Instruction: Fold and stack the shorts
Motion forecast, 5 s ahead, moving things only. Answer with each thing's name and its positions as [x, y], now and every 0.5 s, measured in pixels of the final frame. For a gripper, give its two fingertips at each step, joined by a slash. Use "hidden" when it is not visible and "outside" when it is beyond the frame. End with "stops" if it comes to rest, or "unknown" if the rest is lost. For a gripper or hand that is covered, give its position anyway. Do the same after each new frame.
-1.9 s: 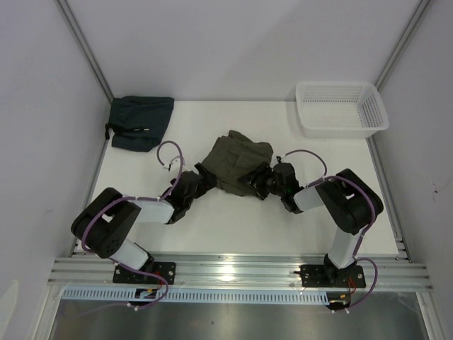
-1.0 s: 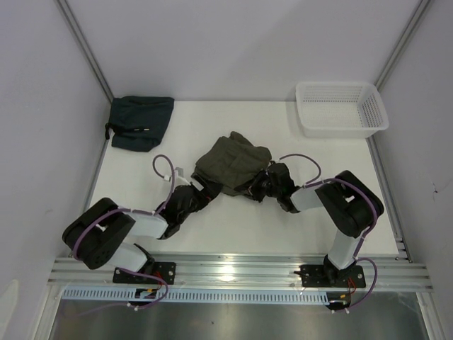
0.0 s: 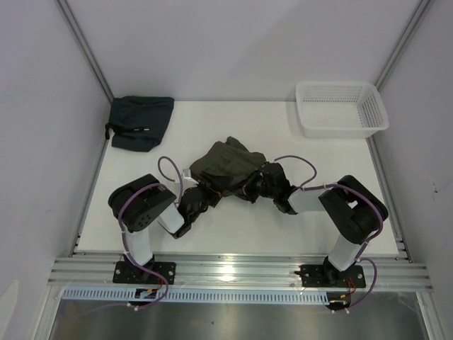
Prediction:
olive green shorts: [228, 167] [231, 171] [233, 174] [229, 172] [216, 154] [201, 129] [198, 107] [179, 106] [155, 108] [146, 121] [141, 117]
robot's left gripper: [225, 189]/[232, 176] [221, 183]/[227, 170] [216, 180]/[221, 171] [216, 178]/[217, 177] [203, 152]/[204, 151] [187, 126]/[188, 125] [185, 101]/[187, 101] [163, 103]/[164, 103] [141, 102]/[142, 101] [133, 123]/[134, 122] [130, 111]/[131, 110]
robot's right gripper: [228, 190]/[228, 190] [229, 195]/[230, 195] [231, 199]/[231, 200] [231, 200]/[231, 201] [235, 197]/[244, 209] [245, 191]/[255, 203] [248, 189]/[258, 201] [241, 183]/[251, 194] [237, 183]/[248, 194] stops

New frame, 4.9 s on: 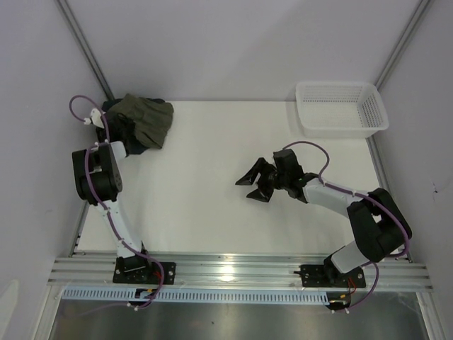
olive green shorts: [142, 120] [141, 109] [134, 105] [128, 117] [127, 126] stops
robot's left gripper: [130, 121]/[131, 120] [133, 97]/[134, 96] [120, 95]/[121, 94] [125, 113]/[126, 112] [120, 139]/[122, 129] [114, 155]/[120, 135] [103, 152]/[113, 132] [128, 122]/[141, 107] [134, 136]/[143, 120] [132, 106]/[148, 91] [146, 156]/[165, 144]
robot's right gripper: [237, 184]/[247, 195] [236, 186]/[246, 197] [234, 186]/[244, 197] [232, 185]/[242, 197] [232, 186]/[242, 197] [232, 186]/[241, 198] [235, 190]/[244, 201] [236, 189]/[245, 200] [238, 187]/[246, 198] [245, 175]/[258, 181] [280, 165]/[297, 167]

